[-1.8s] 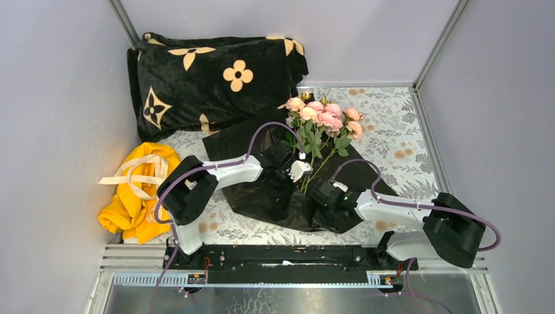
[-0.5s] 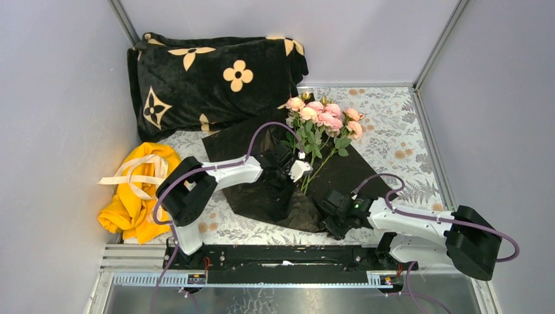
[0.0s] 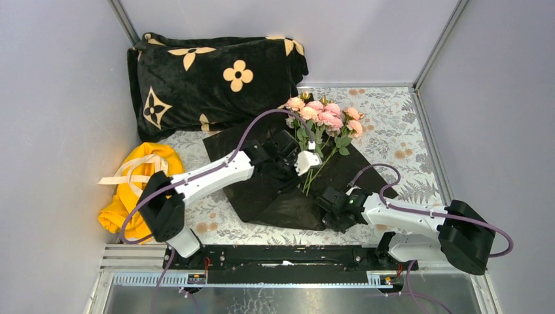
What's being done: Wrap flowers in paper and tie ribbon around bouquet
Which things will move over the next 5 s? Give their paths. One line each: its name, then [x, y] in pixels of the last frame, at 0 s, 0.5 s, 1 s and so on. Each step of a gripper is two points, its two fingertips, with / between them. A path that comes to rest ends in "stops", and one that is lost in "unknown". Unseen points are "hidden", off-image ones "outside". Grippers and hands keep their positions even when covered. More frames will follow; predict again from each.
black wrapping paper: [293, 172] [290, 168] [286, 165] [285, 163] [286, 162] [287, 161] [287, 160] [284, 160] [283, 160] stops
robot's left gripper: [289, 186]/[291, 194] [294, 195]/[297, 202] [296, 190]/[299, 196] [296, 187]/[300, 191] [294, 185]/[298, 189] [292, 183]/[295, 186] [290, 180]/[296, 186] [301, 156]/[306, 176] [308, 181]/[307, 204] [309, 168]/[308, 190] [310, 168]/[310, 168]
robot's right gripper: [327, 226]/[327, 226] [329, 220]/[329, 220] [327, 208]/[327, 208] [310, 195]/[310, 195] [304, 197]/[304, 197] [296, 201]/[296, 201] [287, 203]/[287, 203] stops

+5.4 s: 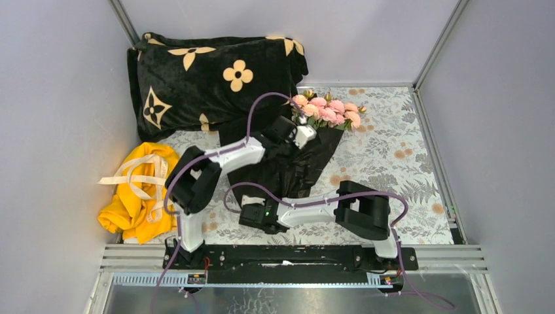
black wrapping paper: [277, 159] [275, 160] [275, 160] [274, 160] [273, 160] [272, 160] [273, 161] [284, 164] [294, 169] [297, 168] [299, 167]
robot's left gripper: [291, 159]/[291, 159] [285, 160]/[285, 160] [285, 161]/[285, 161] [286, 162]/[286, 162] [282, 158]/[285, 158] [267, 134]/[282, 141] [218, 136]/[238, 140] [262, 148]/[262, 148] [300, 165]/[300, 165] [301, 176]/[301, 176] [302, 177]/[302, 177]
robot's right gripper: [288, 205]/[288, 205] [286, 212]/[289, 201] [273, 210]/[283, 196] [286, 195]/[287, 195] [292, 206]/[292, 206] [291, 208]/[291, 208] [289, 208]/[289, 208] [288, 207]/[288, 207] [287, 207]/[287, 207] [303, 197]/[303, 197] [324, 159]/[324, 160]

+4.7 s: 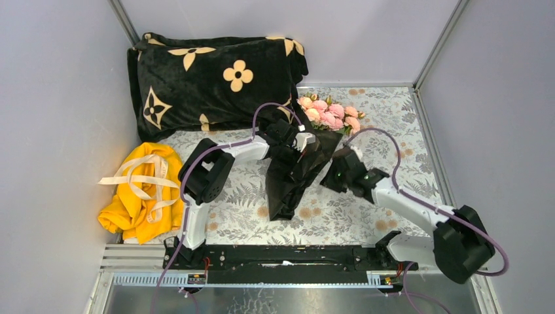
black wrapping paper: [297, 167] [300, 167] [302, 166] [303, 166] [302, 166] [305, 169] [309, 171] [310, 173] stops
robot's left gripper: [301, 176]/[301, 176] [310, 177]/[310, 177] [312, 185]/[312, 185] [311, 185]/[311, 185] [311, 184]/[311, 184] [318, 172]/[323, 189] [291, 199]/[292, 207] [298, 212]/[297, 229] [296, 212]/[296, 219] [290, 227]/[289, 235] [291, 226]/[289, 235]
robot's right gripper: [320, 183]/[322, 184] [322, 158]/[322, 159] [324, 156]/[327, 158] [322, 139]/[337, 145] [318, 159]/[319, 159] [323, 157]/[323, 157] [323, 156]/[323, 156] [324, 158]/[324, 158] [326, 156]/[326, 156] [326, 154]/[326, 154] [324, 143]/[342, 145]

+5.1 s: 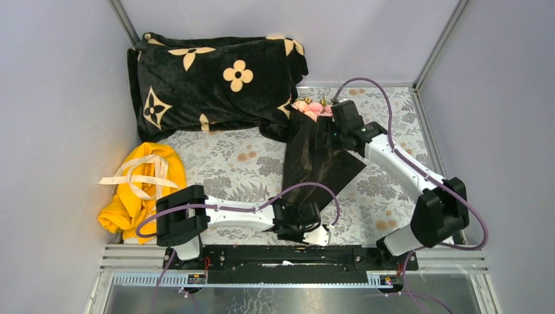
black wrapping paper: [315, 173] [311, 174] [303, 171] [302, 171] [301, 174] [302, 176] [303, 177] [304, 176] [304, 175] [304, 170] [306, 163]
cream ribbon: [143, 180] [143, 180] [143, 180] [143, 180] [144, 180] [151, 179] [156, 176] [191, 171] [228, 166] [239, 179] [241, 199]
yellow cloth: [142, 194] [142, 194] [142, 194] [142, 194] [143, 194] [145, 194] [146, 193] [157, 190] [169, 187] stops
robot's left gripper: [291, 226]/[289, 235] [291, 225]/[289, 235] [291, 219]/[289, 234] [292, 198]/[291, 220] [196, 138]/[214, 149] [122, 159]/[146, 164] [138, 155]/[138, 155] [156, 81]/[156, 81] [188, 99]/[188, 99] [236, 181]/[236, 181] [207, 195]/[208, 214]
robot's right gripper: [317, 144]/[337, 145] [314, 172]/[336, 175] [304, 163]/[316, 168] [306, 167]/[306, 167] [309, 170]/[309, 170] [311, 171]/[311, 171] [312, 172]/[312, 172] [312, 171]/[312, 171] [313, 171]/[313, 171] [313, 156]/[313, 156] [315, 151]/[315, 151]

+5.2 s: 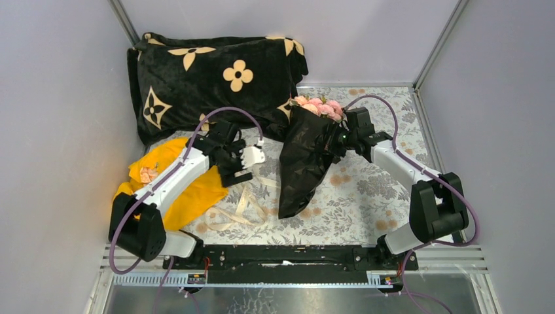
bunch of pink flowers: [317, 126] [318, 126] [320, 126] [322, 126] [323, 125] [323, 123] [322, 120] [321, 121] [321, 125] [321, 133] [318, 142]
black wrapping paper: [306, 160] [308, 159] [312, 159] [315, 160] [315, 158] [314, 156] [313, 153] [313, 155] [312, 161] [307, 173] [301, 185]
cream ribbon: [242, 208] [242, 209] [245, 207] [245, 207] [248, 209] [256, 212] [274, 209] [278, 207] stops
robot's left gripper: [232, 163]/[236, 185] [261, 173]/[261, 194] [269, 175]/[267, 191] [273, 169]/[269, 190] [267, 191]/[267, 191] [301, 238]/[301, 238] [348, 209]/[348, 209] [366, 178]/[351, 197] [334, 200]/[320, 228] [228, 148]/[239, 160] [223, 164]/[232, 180]
robot's right gripper: [316, 150]/[316, 150] [318, 149]/[318, 149] [321, 150]/[321, 150] [324, 150]/[324, 150] [325, 150]/[325, 150] [325, 147]/[325, 147] [323, 142]/[323, 142] [323, 146]/[323, 146] [324, 152]/[324, 152] [318, 164]/[318, 164] [313, 177]/[313, 177]

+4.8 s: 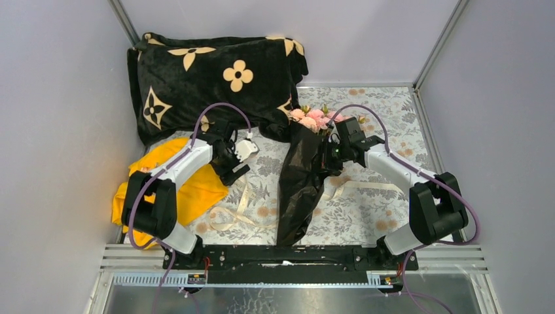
bunch of pink flowers: [317, 140] [319, 147] [320, 151] stops
black wrapping paper: [301, 181] [302, 194] [301, 199] [302, 200] [305, 200] stops
cream ribbon: [279, 206] [272, 201] [289, 187] [300, 188] [300, 191] [300, 191] [304, 190] [310, 189] [306, 186] [300, 182] [297, 179]
robot's left gripper: [222, 167]/[232, 184] [230, 170]/[231, 170] [289, 142]/[289, 142] [308, 187]/[308, 187] [309, 190]/[309, 190] [310, 190]/[310, 190] [310, 190]/[310, 190] [311, 190]/[311, 190] [311, 189]/[311, 189] [302, 180]/[302, 180] [289, 178]/[289, 178]
robot's right gripper: [313, 171]/[313, 171] [313, 185]/[313, 185] [312, 189]/[312, 189] [314, 189]/[314, 189] [323, 174]/[337, 179] [340, 181]/[357, 187] [362, 184]/[362, 184] [412, 140]/[412, 140] [315, 161]/[315, 161] [310, 175]/[310, 175] [302, 171]/[302, 171]

